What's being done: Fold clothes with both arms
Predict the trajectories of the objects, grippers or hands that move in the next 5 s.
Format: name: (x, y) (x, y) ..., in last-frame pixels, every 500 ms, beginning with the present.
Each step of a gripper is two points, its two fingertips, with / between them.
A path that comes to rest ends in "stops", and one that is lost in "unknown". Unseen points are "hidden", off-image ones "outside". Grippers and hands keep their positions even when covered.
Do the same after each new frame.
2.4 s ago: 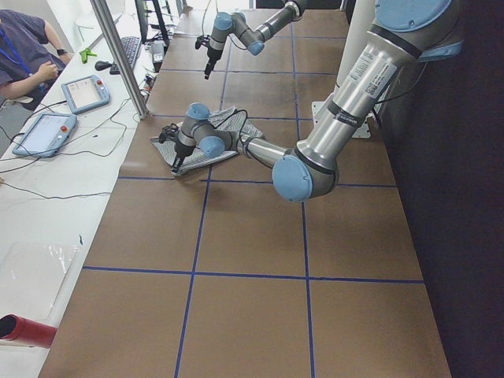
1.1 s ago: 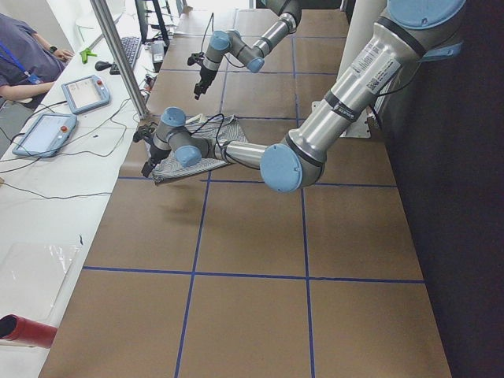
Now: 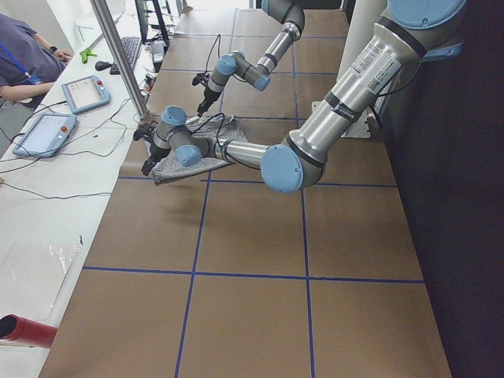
striped garment: (197, 147) (197, 147) (197, 147) (198, 146) (206, 139) (217, 128) (224, 120) stops
robot's right gripper: (200, 117)/(206, 112) (201, 119)/(206, 114) (202, 118)/(203, 117) (203, 116)/(203, 116) (220, 106)/(221, 105) (238, 98)/(238, 97) (243, 97)/(245, 92) (257, 101)/(256, 90) (269, 108)/(263, 98) (267, 107)/(264, 103) (266, 106)/(266, 105)

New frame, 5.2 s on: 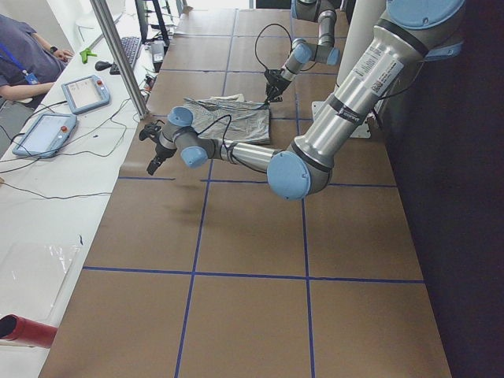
robot's left gripper: (152, 174)/(163, 161) (152, 174)/(163, 161) (152, 174)/(163, 161) (152, 173)/(163, 160) (153, 172)/(165, 159) (155, 171)/(166, 158) (156, 171)/(167, 158) (156, 171)/(168, 158) (156, 172)/(168, 159) (156, 171)/(168, 159) (168, 163)/(178, 148)
robot's right gripper: (266, 105)/(266, 105) (265, 98)/(265, 98) (270, 94)/(270, 94) (272, 95)/(271, 89) (260, 92)/(258, 82) (236, 99)/(235, 88) (228, 105)/(228, 92) (229, 106)/(229, 93) (228, 101)/(226, 87) (227, 87)/(224, 74) (234, 77)/(233, 67)

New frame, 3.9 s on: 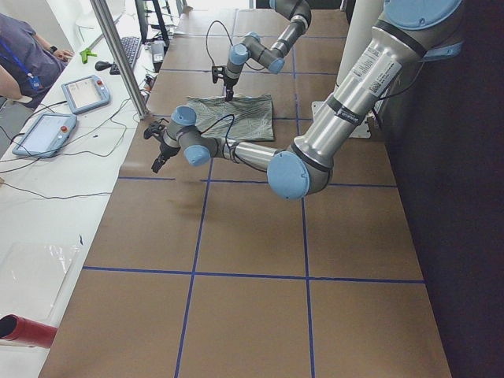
robot's left gripper: (156, 172)/(168, 159) (156, 171)/(168, 159) (165, 165)/(175, 151) (212, 143)/(217, 125) (256, 135)/(255, 117) (269, 134)/(266, 124) (271, 137)/(268, 128) (271, 141)/(268, 131) (271, 142)/(268, 132) (271, 141)/(269, 134) (270, 137)/(270, 137)
robot's right gripper: (228, 102)/(227, 88) (226, 89)/(224, 75) (233, 79)/(231, 67) (242, 71)/(244, 65) (243, 72)/(248, 69) (243, 73)/(248, 70) (244, 73)/(249, 71) stops

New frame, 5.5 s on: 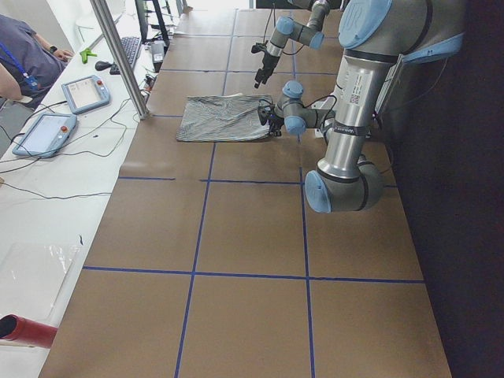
striped garment: (227, 119) (227, 119) (227, 119) (227, 119) (227, 119) (227, 119) (227, 119) (227, 119) (227, 119) (235, 117) (244, 115)
robot's left gripper: (270, 135)/(270, 135) (269, 135)/(269, 134) (270, 133)/(269, 133) (270, 133)/(269, 132) (270, 132)/(269, 132) (270, 133)/(269, 132) (270, 133)/(269, 132) (270, 133)/(269, 132) (270, 133)/(269, 132) (271, 126)/(271, 126) (285, 104)/(285, 104)
robot's right gripper: (255, 87)/(262, 84) (266, 98)/(273, 93) (266, 104)/(273, 98) (265, 106)/(272, 100) (264, 108)/(271, 102) (264, 109)/(271, 103) (264, 109)/(270, 104) (265, 108)/(268, 105) (266, 106)/(267, 105) (267, 102)/(267, 102) (276, 77)/(276, 77)

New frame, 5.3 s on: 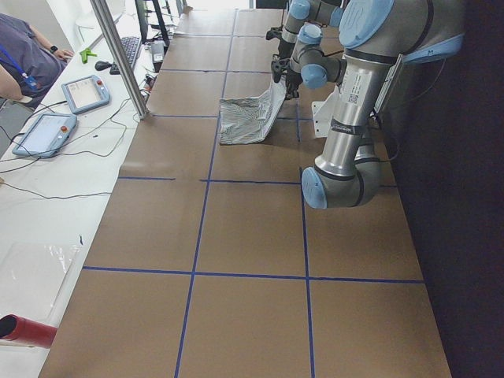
striped garment: (250, 114) (247, 116) (244, 118) (241, 120) (240, 120) (240, 120) (240, 120) (239, 120) stops
robot's left gripper: (284, 100)/(284, 99) (255, 104)/(255, 104) (232, 114)/(232, 113) (223, 129)/(223, 128) (222, 133)/(222, 133) (219, 135)/(221, 126) (217, 137)/(221, 123) (217, 137)/(221, 123) (217, 137)/(221, 123) (218, 140)/(221, 126) (215, 144)/(218, 131)
robot's right gripper: (276, 77)/(276, 77) (255, 82)/(255, 82) (230, 91)/(231, 91) (224, 100)/(224, 100) (223, 104)/(223, 104) (222, 105)/(225, 102) (232, 115)/(236, 104) (231, 116)/(233, 104) (216, 110)/(219, 97) (197, 94)/(202, 83) (195, 88)/(200, 77)

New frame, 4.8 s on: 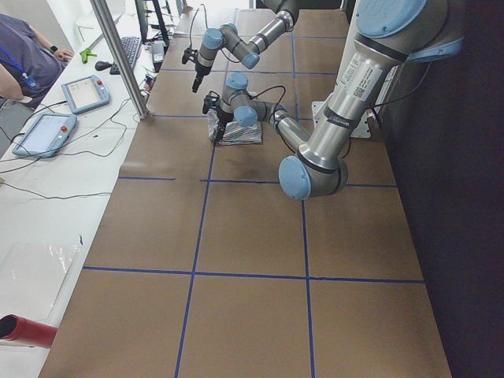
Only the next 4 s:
robot's left gripper: (216, 144)/(219, 130) (213, 147)/(216, 135) (205, 154)/(209, 142) (193, 146)/(200, 134) (192, 143)/(200, 130) (192, 144)/(200, 130) (193, 144)/(200, 130) (193, 143)/(200, 130) (189, 148)/(199, 135)
robot's right gripper: (194, 89)/(199, 78) (197, 87)/(202, 77) (198, 87)/(203, 76) (211, 87)/(215, 77) (244, 96)/(246, 85) (253, 104)/(255, 93) (252, 107)/(253, 96) (247, 102)/(249, 91) (231, 69)/(232, 59)

